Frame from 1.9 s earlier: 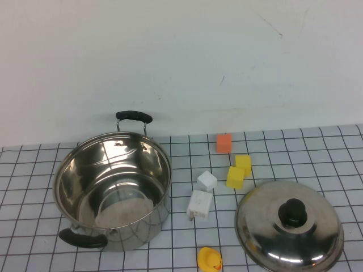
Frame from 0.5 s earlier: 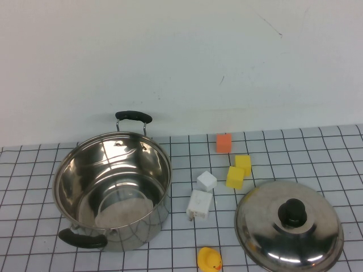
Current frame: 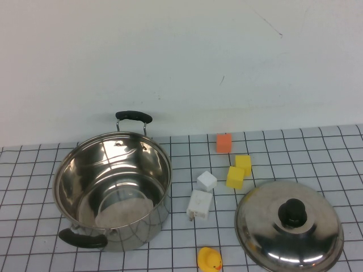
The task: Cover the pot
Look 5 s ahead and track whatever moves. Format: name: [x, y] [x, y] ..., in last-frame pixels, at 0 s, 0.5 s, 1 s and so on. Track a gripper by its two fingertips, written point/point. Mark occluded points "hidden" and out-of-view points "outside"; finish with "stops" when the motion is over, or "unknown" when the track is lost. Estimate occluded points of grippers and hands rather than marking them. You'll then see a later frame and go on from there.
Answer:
steel pot lid with black knob: [289, 227] [289, 227] [289, 227] [289, 227] [289, 227] [289, 227] [289, 227] [289, 227] [272, 189] [202, 136] [137, 143]
robot's right gripper: outside outside outside [362, 120]/outside [308, 191]/[334, 185] [287, 205]/[309, 198] [282, 210]/[304, 203] [286, 206]/[301, 205] [280, 172]/[294, 168] [196, 118]/[207, 101] [104, 124]/[117, 114]

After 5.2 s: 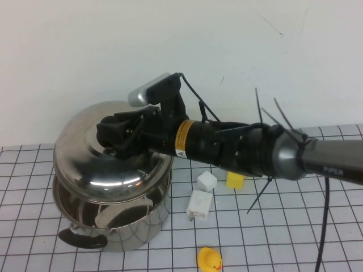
steel pot lid with black knob: [113, 152] [114, 171] [116, 174] [112, 177] stops
robot's right gripper: [101, 129]/[114, 120] [101, 145]/[115, 138] [102, 148]/[116, 141] [96, 151]/[111, 143] [95, 154]/[109, 147] [87, 115]/[99, 105] [115, 121]/[117, 114] [214, 126]/[214, 126] [301, 129]/[301, 129] outside outside

